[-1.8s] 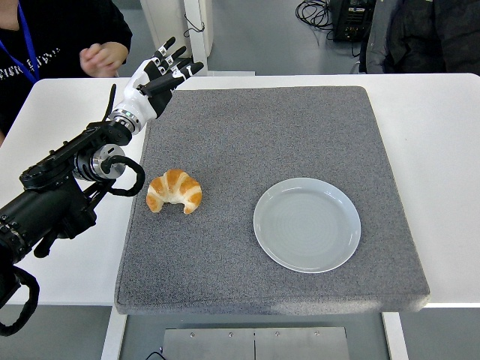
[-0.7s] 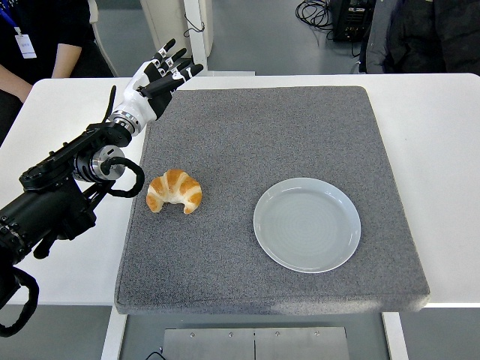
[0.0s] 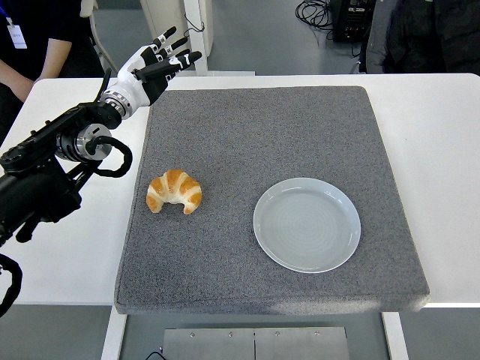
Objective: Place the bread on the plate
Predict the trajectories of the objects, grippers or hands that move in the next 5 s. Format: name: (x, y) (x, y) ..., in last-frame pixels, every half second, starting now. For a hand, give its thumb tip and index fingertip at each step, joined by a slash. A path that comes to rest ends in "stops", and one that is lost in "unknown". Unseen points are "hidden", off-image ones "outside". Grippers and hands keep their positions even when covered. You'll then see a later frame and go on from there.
croissant: (174, 189) (174, 189) (174, 189) (174, 189) (174, 189) (174, 189) (174, 189) (175, 188) (176, 187) (176, 182) (160, 142)
black and white robot hand: (201, 54)/(175, 29) (198, 31)/(162, 1) (185, 106)/(183, 49) (167, 165)/(188, 101) (164, 196)/(191, 135) (171, 205)/(197, 145) (176, 209)/(200, 151) (183, 207)/(201, 150) (187, 204)/(203, 154) (187, 197)/(201, 168) (171, 158)/(185, 133)

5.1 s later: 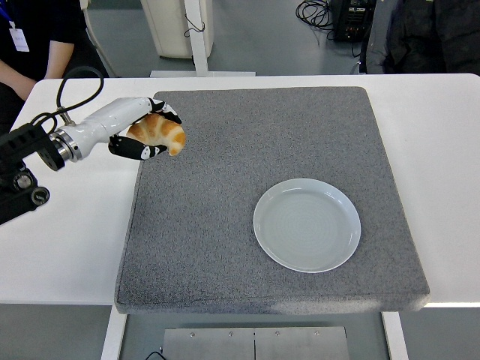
croissant: (156, 132) (143, 51) (228, 58) (313, 127) (327, 186) (303, 213) (304, 223) stops
black and white robot hand: (167, 148)/(181, 122) (156, 68)/(172, 39) (237, 76)/(256, 47) (318, 144)/(343, 122) (330, 200)/(357, 183) (304, 227)/(331, 211) (305, 236)/(331, 221) (305, 238)/(330, 223) (307, 237)/(332, 220) (307, 237)/(342, 202) (298, 230)/(338, 170)

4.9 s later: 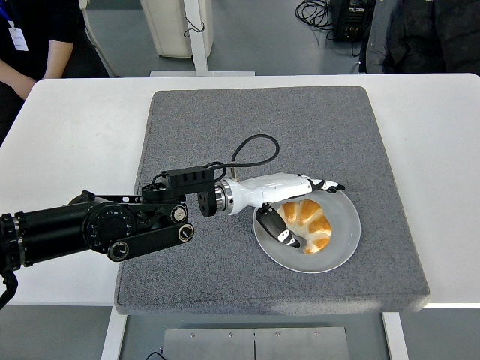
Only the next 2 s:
black and white robot hand: (299, 245)/(345, 188) (293, 156)/(302, 84) (249, 79)/(228, 18) (207, 56)/(172, 18) (197, 72)/(161, 38)

